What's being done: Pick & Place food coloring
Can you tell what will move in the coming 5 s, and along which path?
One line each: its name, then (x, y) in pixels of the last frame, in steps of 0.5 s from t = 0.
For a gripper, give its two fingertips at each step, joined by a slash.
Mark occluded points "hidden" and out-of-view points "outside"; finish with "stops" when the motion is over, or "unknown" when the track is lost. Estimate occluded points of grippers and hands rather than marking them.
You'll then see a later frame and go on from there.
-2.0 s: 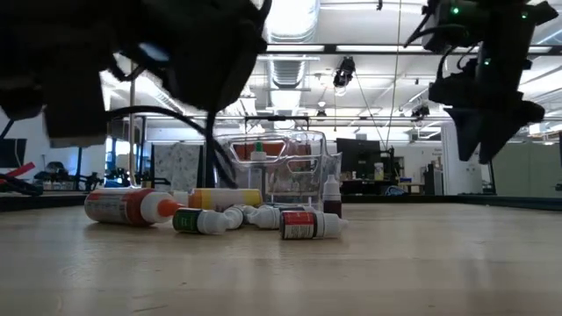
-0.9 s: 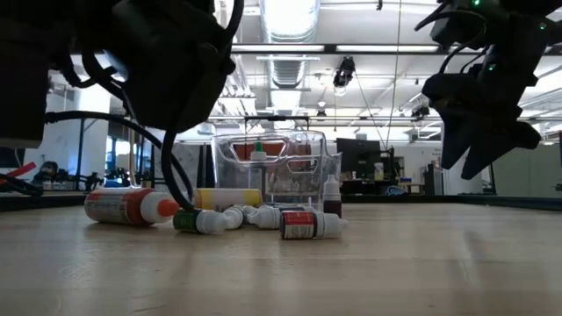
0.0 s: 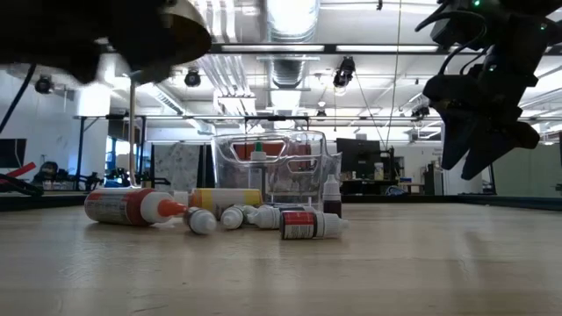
orange squeeze bottle: (132, 206) (132, 206) (132, 206) (132, 206) (132, 206) (128, 206) (118, 205) (97, 205) (178, 122) (179, 141) (155, 164)
robot's left gripper: outside (213, 152)/(192, 156) (189, 142)/(167, 142) (161, 153)/(135, 151) (165, 184)/(138, 186) (167, 215)/(142, 220) (156, 214)/(130, 218) (139, 214)/(127, 216) (204, 109)/(212, 108) (187, 123)/(197, 120) (158, 147)/(168, 144)
robot's right gripper: (447, 170)/(464, 179) (458, 161)/(470, 171) (461, 157)/(472, 167) (461, 159)/(470, 168) (456, 162)/(466, 170) (460, 167)/(469, 173) (460, 168)/(470, 174) (461, 170)/(471, 176) (458, 170)/(466, 174) stops

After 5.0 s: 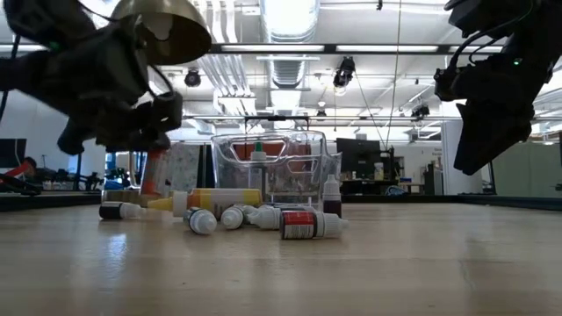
orange squeeze bottle: (155, 164) (154, 168) (153, 172) (149, 175) (145, 176) stops
robot's left gripper: (158, 147)/(168, 144) (151, 157)/(160, 155) (159, 161)/(173, 158) (152, 160)/(166, 157) (151, 144)/(165, 140) (167, 94)/(178, 89) (202, 96)/(207, 85) (225, 88)/(231, 72) (225, 91)/(235, 73) (205, 93)/(210, 78) (165, 87)/(166, 73)
robot's right gripper: (458, 170)/(466, 174) (459, 170)/(466, 174) (459, 170)/(466, 174) (455, 169)/(463, 173) (446, 171)/(456, 174) (441, 174)/(452, 176) (428, 173)/(439, 176) (449, 187)/(461, 192) (465, 206)/(479, 210) (453, 208)/(474, 216) (421, 183)/(442, 196)

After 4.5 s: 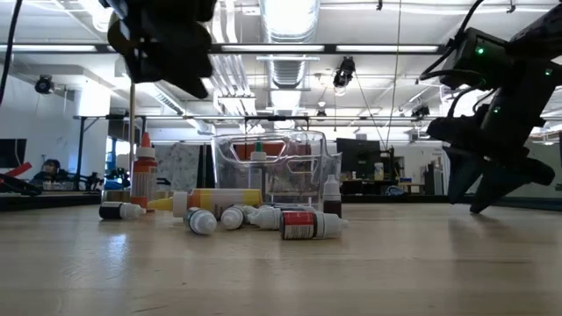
robot's left gripper: (205, 93)/(210, 78) (165, 87)/(166, 73) (172, 75)/(171, 62) (168, 113)/(154, 107) (187, 149)/(184, 147) (191, 163)/(193, 163) (191, 174)/(191, 173) (187, 199)/(187, 200) (194, 205)/(194, 207) (188, 213)/(189, 215) (189, 212)/(192, 214)
robot's right gripper: (453, 208)/(474, 216) (421, 183)/(442, 196) (423, 173)/(443, 190) (428, 172)/(439, 186) (422, 173)/(427, 179) (411, 174)/(418, 177) (409, 176)/(417, 178) (410, 176)/(418, 178) (419, 186)/(426, 187) stops

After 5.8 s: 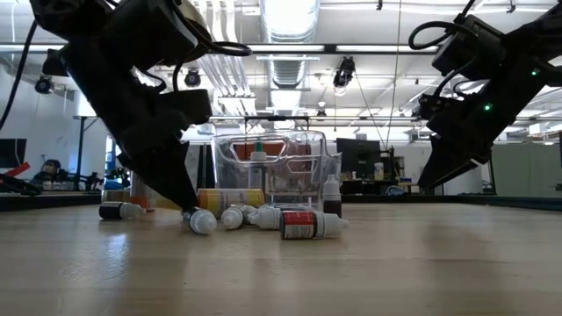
yellow squeeze bottle: (212, 203) (208, 197) (170, 151) (65, 120) hidden hidden hidden (1, 170) stops
robot's left gripper: (193, 211)/(196, 211) (195, 204)/(197, 205) (147, 159)/(144, 156) (28, 90)/(27, 79) outside outside outside outside (5, 136)/outside (16, 141)/(1, 135) (23, 145)/(9, 140)

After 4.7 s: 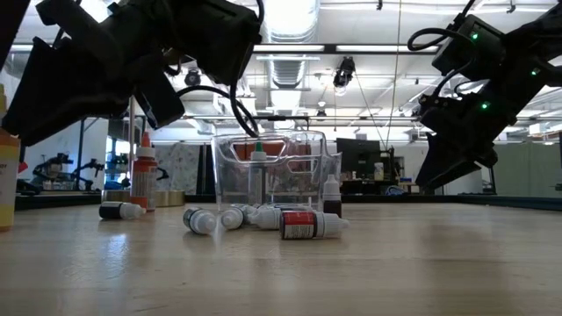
robot's left gripper: (18, 142)/(3, 137) (26, 146)/(12, 142) (42, 153)/(29, 151) (91, 165)/(80, 170) (154, 182)/(149, 192) (186, 169)/(186, 174) (167, 148)/(168, 146) (215, 111)/(226, 101) (202, 107)/(213, 98) (179, 110)/(190, 102) (104, 89)/(99, 76)
robot's right gripper: (418, 186)/(428, 189) (418, 186)/(429, 189) (418, 186)/(429, 189) (418, 186)/(428, 189) (418, 186)/(429, 189) (419, 187)/(429, 189) (420, 188)/(430, 190) (409, 179)/(421, 182) (406, 176)/(420, 181) (408, 178)/(424, 182) (409, 179)/(425, 183)

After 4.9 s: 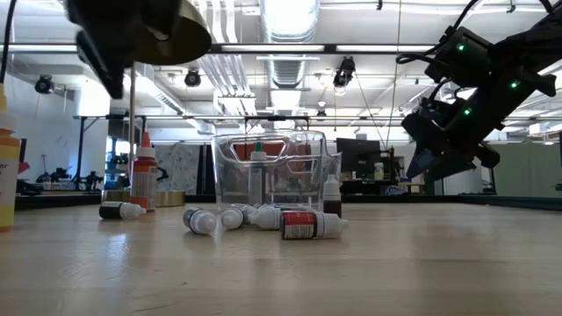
robot's left gripper: (118, 97)/(119, 84) (57, 79)/(35, 61) (43, 103)/(14, 90) (30, 118)/outside (7, 142)/outside (8, 143)/outside (30, 126)/outside (103, 124)/(83, 117) (150, 135)/(137, 131) (161, 175)/(149, 176) (134, 207)/(120, 212)

